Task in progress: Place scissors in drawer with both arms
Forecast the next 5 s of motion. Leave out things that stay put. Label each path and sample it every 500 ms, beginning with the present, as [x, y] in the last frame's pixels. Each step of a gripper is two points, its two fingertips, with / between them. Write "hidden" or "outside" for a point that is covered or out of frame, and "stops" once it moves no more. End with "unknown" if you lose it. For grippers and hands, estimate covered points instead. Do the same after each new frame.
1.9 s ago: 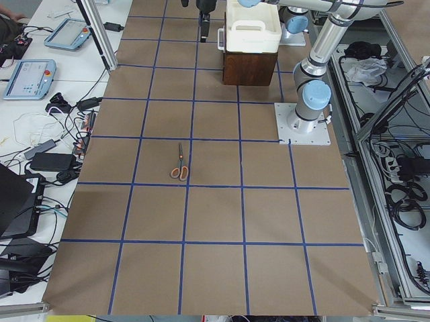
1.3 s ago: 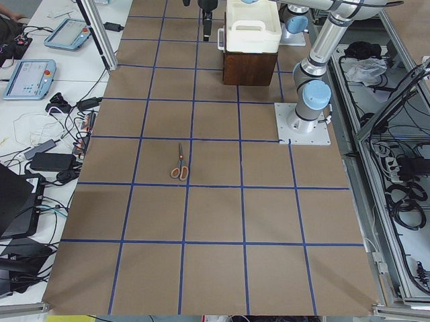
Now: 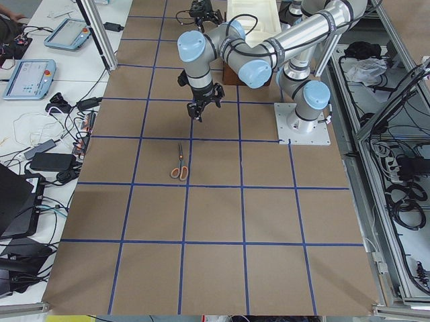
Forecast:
wooden drawer with white handle: [241, 43] [241, 43] [241, 43] [240, 43] [236, 43] [232, 43] [228, 43] [221, 43] [215, 43] [210, 44] [209, 44]
robot's left gripper: [201, 120]/[218, 107] [195, 143]/[214, 134] [181, 158]/[201, 153] [173, 161]/[192, 158] [169, 163]/[188, 162] [169, 164]/[187, 162] [170, 162]/[189, 161] [171, 162]/[188, 162] [172, 163]/[187, 162] [176, 163]/[184, 163] [176, 163]/[183, 163]
robot's right gripper: [219, 33]/[205, 33] [219, 33]/[204, 37] [220, 37]/[205, 41] [219, 39]/[205, 43] [218, 40]/[203, 44] [211, 42]/[200, 44] [207, 42]/[197, 43] [199, 45]/[189, 45] [192, 44]/[182, 44] [189, 44]/[179, 44] [188, 45]/[178, 45]

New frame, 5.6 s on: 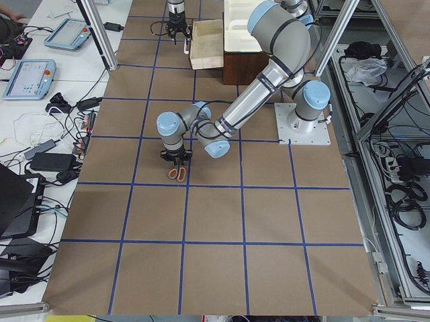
orange-handled scissors: [178, 166] [178, 166] [178, 166] [178, 166] [178, 166] [178, 166] [178, 166] [179, 160] [180, 142] [182, 124] [186, 102]
robot's left gripper: [176, 163]/[183, 163] [176, 160]/[180, 160] [178, 160]/[179, 160] [176, 161]/[183, 161] [173, 162]/[187, 161] [174, 163]/[187, 162] [176, 163]/[185, 163] [177, 163]/[183, 163] [174, 156]/[181, 156] [177, 128]/[183, 128] [185, 96]/[191, 96]
robot's right gripper: [187, 45]/[177, 45] [187, 43]/[172, 43] [187, 44]/[172, 43] [185, 44]/[173, 44] [184, 44]/[174, 44] [186, 31]/[170, 29] [192, 5]/outside outside outside outside outside

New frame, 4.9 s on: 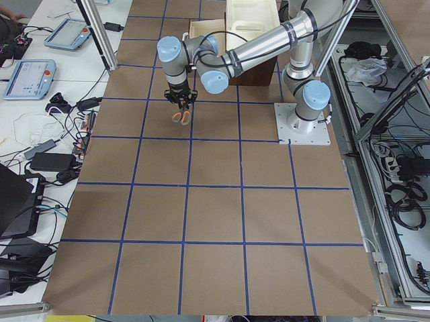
orange-handled scissors: [183, 111] [193, 76] [204, 54] [209, 45] [210, 45] [211, 44] [212, 46] [212, 47] stops
robot's left gripper: [182, 105]/[189, 106] [191, 73]/[198, 73] [202, 51]/[209, 51] [207, 45]/[213, 44] [207, 43]/[213, 42] [209, 43]/[215, 42] [210, 46]/[215, 45] [209, 48]/[215, 47] [208, 49]/[213, 48] [208, 49]/[213, 48] [203, 47]/[217, 44]

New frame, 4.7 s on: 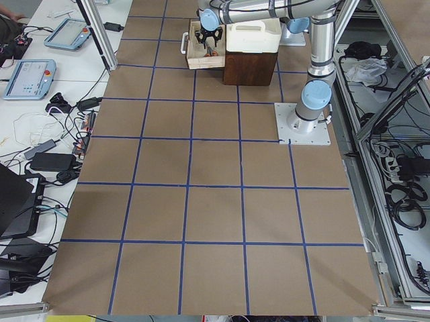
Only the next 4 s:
robot's left gripper: [206, 49]/[215, 47] [201, 43]/[217, 41] [196, 35]/[213, 31] [189, 34]/[205, 27] [198, 46]/[206, 33] [207, 47]/[206, 33] stops

